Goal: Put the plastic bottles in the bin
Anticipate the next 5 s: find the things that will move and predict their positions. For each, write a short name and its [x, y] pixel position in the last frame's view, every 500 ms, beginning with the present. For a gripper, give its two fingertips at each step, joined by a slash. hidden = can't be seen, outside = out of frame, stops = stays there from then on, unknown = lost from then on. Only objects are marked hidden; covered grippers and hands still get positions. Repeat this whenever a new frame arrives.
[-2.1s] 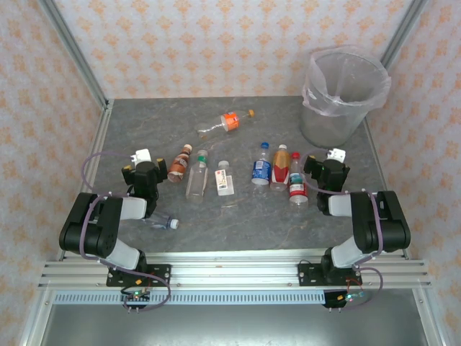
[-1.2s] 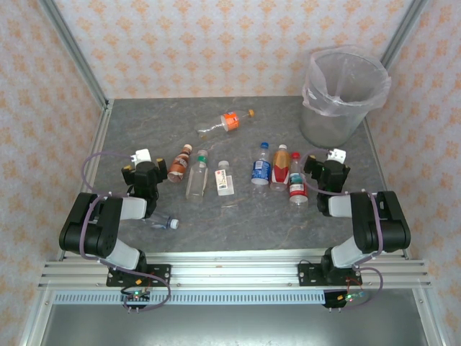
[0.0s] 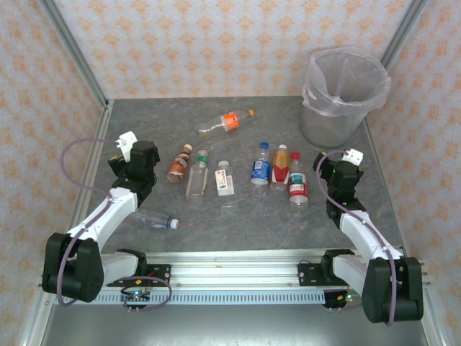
clear bottle with dark blue label and white cap: [150, 218] [150, 218] [150, 218] [150, 218] [152, 216] [172, 198] [193, 180] [214, 168] [230, 161] [233, 157] [239, 152]
robot's left gripper: [117, 158]/[143, 146] [105, 194]/[124, 172] [120, 221]/[132, 197] [130, 222]/[138, 204] [131, 215]/[138, 203] [126, 194]/[134, 183] [168, 154]/[179, 147] [216, 139]/[227, 135] [227, 133]/[237, 130] [231, 130]/[240, 127] [231, 130]/[240, 127]
robot's right gripper: [326, 155]/[350, 165] [324, 153]/[348, 164] [319, 152]/[342, 163] [318, 152]/[341, 163] [319, 150]/[342, 161] [312, 152]/[333, 164] [280, 156]/[297, 165] [249, 158]/[262, 164] [231, 153]/[240, 155] [226, 156]/[235, 160] [225, 155]/[231, 157]

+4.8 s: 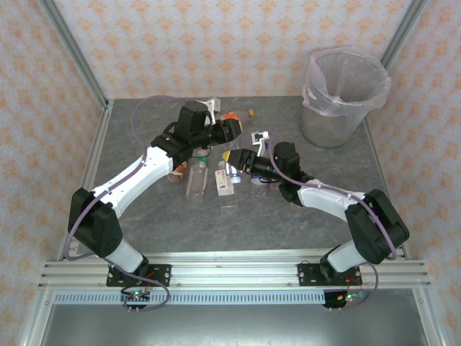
clear bottle with dark blue label and white cap: [233, 156] [248, 146] [263, 136] [285, 108] [314, 62] [338, 46] [352, 49] hidden hidden hidden hidden
robot's left gripper: [230, 130]/[240, 127] [230, 129]/[243, 125] [216, 120]/[238, 113] [182, 137]/[208, 129] [179, 142]/[205, 135] [180, 144]/[207, 137] [181, 145]/[207, 139] [176, 148]/[202, 141] [174, 148]/[199, 140] [173, 151]/[199, 144] [170, 153]/[196, 146]
robot's right gripper: [224, 155]/[231, 158] [227, 154]/[233, 155] [241, 158]/[249, 160] [271, 116]/[281, 118] [301, 67]/[312, 69] [328, 48]/[340, 50] [340, 63]/[351, 65] [337, 58]/[354, 63] [330, 66]/[356, 73] [336, 52]/[365, 60] [330, 67]/[362, 72]

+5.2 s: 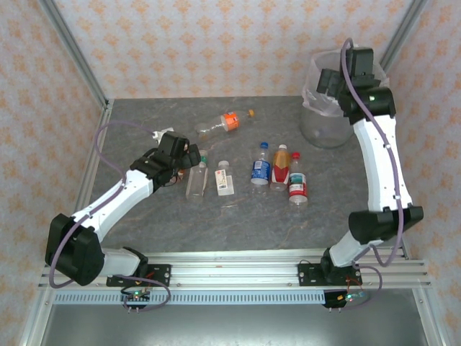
brown coffee bottle: [179, 164] [179, 164] [179, 164] [180, 164] [180, 164] [180, 163] [181, 162] [180, 156] [188, 147] [212, 144] [231, 145]
robot's left gripper: [166, 159]/[192, 152] [165, 160]/[191, 152] [155, 161]/[181, 156] [154, 165]/[180, 162] [164, 168]/[186, 168] [168, 171]/[187, 171] [172, 173]/[185, 172] [171, 170]/[184, 169] [174, 156]/[187, 156] [201, 152]/[213, 154] [224, 154]/[234, 158]
robot's right gripper: [330, 79]/[363, 85] [325, 114]/[357, 122] [315, 134]/[345, 141] [296, 148]/[319, 157] [302, 147]/[324, 158] [304, 148]/[326, 159] [301, 148]/[322, 159] [297, 149]/[317, 160] [287, 149]/[305, 161] [281, 135]/[296, 148] [270, 122]/[281, 137]

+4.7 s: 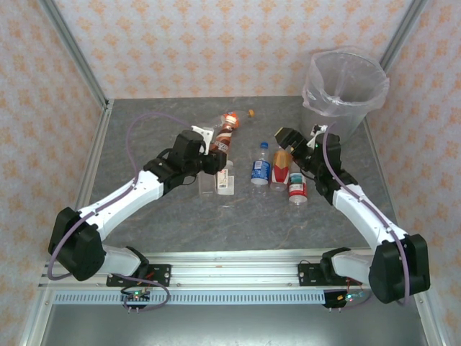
brown coffee bottle: [222, 143] [237, 146] [248, 150] [250, 151] [251, 150] [259, 136] [274, 104] [296, 75] [335, 60] hidden hidden
robot's left gripper: [212, 153]/[223, 156] [231, 157]/[240, 160] [240, 157]/[249, 162] [241, 159]/[250, 164] [235, 157]/[252, 166] [210, 150]/[232, 158] [181, 147]/[206, 144] [176, 151]/[201, 147] [177, 153]/[202, 149] [175, 155]/[201, 150] [171, 158]/[197, 153]
robot's right gripper: [279, 133]/[292, 147] [262, 118]/[272, 132] [255, 122]/[263, 131] [259, 127]/[260, 128] [261, 126]/[264, 128] [271, 110]/[276, 112] [284, 77]/[289, 79] [310, 41]/[317, 44] [358, 27]/[365, 31] [359, 35]/[366, 37] [348, 54]/[354, 56]

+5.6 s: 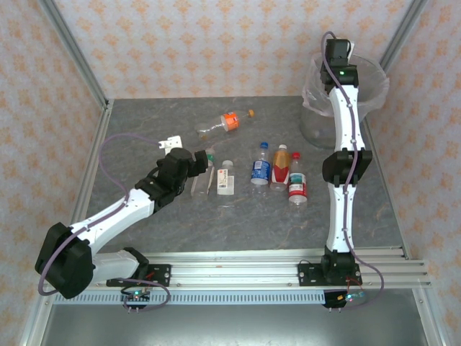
robot's left gripper: [173, 158]/[199, 153] [174, 160]/[200, 155] [174, 160]/[200, 155] [174, 160]/[200, 155] [174, 160]/[200, 155] [176, 166]/[202, 160] [177, 172]/[202, 166] [182, 178]/[207, 174] [186, 178]/[211, 176] [189, 180]/[211, 179] [190, 184]/[211, 185]
robot's right gripper: [333, 69]/[347, 71] [328, 65]/[354, 71] [338, 53]/[365, 62] [341, 56]/[368, 66] [352, 60]/[381, 74] [337, 92]/[365, 105] [335, 112]/[363, 125] [337, 129]/[365, 142] [334, 135]/[359, 150] [327, 141]/[351, 154] [317, 148]/[340, 160]

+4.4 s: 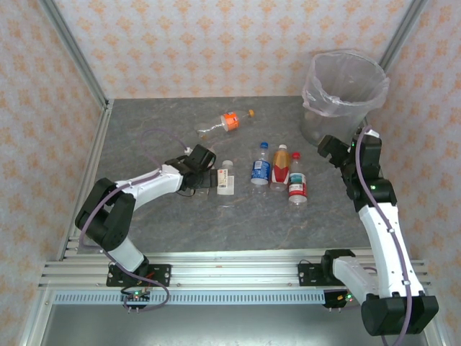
clear square bottle with green neck: [203, 175] [203, 175] [204, 174] [207, 173] [217, 168] [227, 163] [234, 162] [238, 164] [243, 165] stops
robot's left gripper: [188, 180]/[211, 179] [190, 184]/[212, 185] [191, 186]/[209, 186] [193, 184]/[207, 185] [198, 174]/[212, 176] [217, 175]/[229, 180] [224, 174]/[235, 179] [231, 173]/[242, 179] [232, 174]/[243, 180] [232, 174]/[243, 180] [229, 168]/[249, 180]
robot's right gripper: [329, 141]/[354, 155] [318, 148]/[341, 160] [312, 142]/[334, 155] [291, 146]/[311, 157] [273, 152]/[292, 161] [259, 144]/[274, 156] [257, 139]/[270, 148] [252, 138]/[262, 147] [252, 139]/[257, 144] [252, 139]/[257, 143] [258, 136]/[263, 140]

